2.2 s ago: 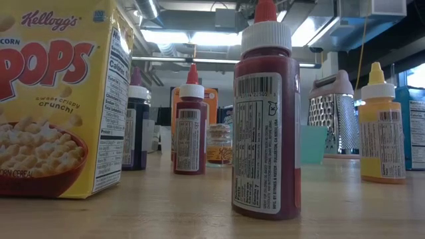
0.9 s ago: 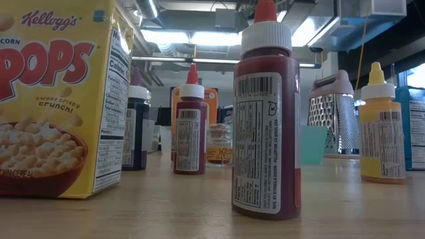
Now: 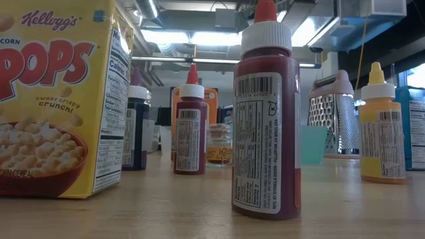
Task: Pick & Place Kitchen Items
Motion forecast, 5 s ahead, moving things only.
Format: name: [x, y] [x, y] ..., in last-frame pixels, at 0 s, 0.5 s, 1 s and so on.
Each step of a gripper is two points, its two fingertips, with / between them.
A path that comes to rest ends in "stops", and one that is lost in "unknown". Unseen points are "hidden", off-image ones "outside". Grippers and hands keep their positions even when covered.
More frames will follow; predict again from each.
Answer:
black robot gripper: outside outside outside outside [142, 72]/[148, 92] [145, 84]/[146, 102] [135, 102]/[134, 115] [125, 115]/[127, 124] [121, 119]/[123, 127] [120, 122]/[123, 129] [121, 126]/[124, 133]

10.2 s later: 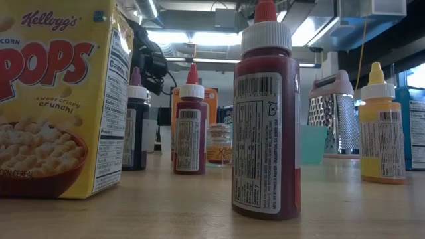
black robot gripper: [124, 132]/[126, 135] [122, 131]/[126, 135] [127, 93]/[135, 104] [119, 65]/[117, 80] [114, 44]/[102, 61] [139, 48]/[117, 62] [158, 52]/[127, 64] [154, 57]/[117, 68] [154, 64]/[112, 73] [158, 77]/[113, 83] [158, 89]/[112, 95]

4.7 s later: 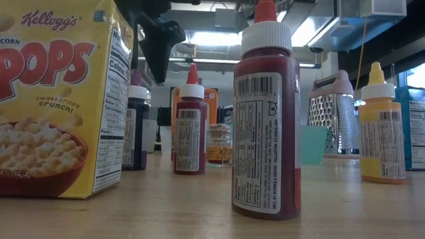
purple squeeze bottle: [135, 125] [135, 125] [135, 125] [135, 125] [135, 125] [135, 125] [135, 125] [135, 125] [134, 120] [132, 112] [140, 82]
black robot gripper: [160, 83]/[115, 89] [156, 94]/[111, 98] [153, 105]/[108, 107] [154, 106]/[109, 109] [157, 106]/[112, 109] [156, 106]/[113, 109] [152, 115]/[117, 117] [149, 119]/[121, 120] [147, 114]/[121, 115] [145, 107]/[120, 108] [151, 76]/[128, 77]

